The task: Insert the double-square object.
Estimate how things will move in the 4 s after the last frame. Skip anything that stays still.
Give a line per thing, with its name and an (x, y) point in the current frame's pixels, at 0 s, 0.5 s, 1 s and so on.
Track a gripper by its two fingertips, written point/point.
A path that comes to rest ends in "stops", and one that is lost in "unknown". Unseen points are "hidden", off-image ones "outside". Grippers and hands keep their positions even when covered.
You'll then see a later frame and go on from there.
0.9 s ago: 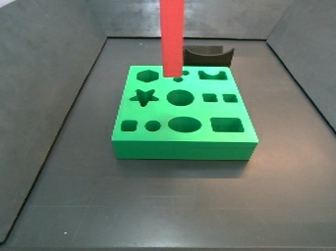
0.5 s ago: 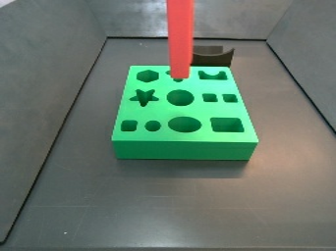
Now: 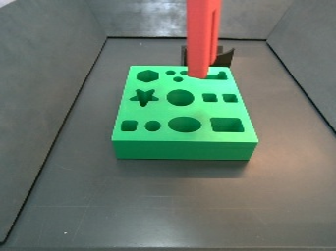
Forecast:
red double-square peg: (203, 26) (206, 30) (202, 25) (206, 19) (215, 33) (223, 47) (232, 51) (236, 53) (227, 53)
gripper: outside outside outside outside (231, 5)/outside (235, 38)/(230, 29) (245, 40)/(238, 32) (249, 43)/(242, 34) (238, 43)/(232, 34)

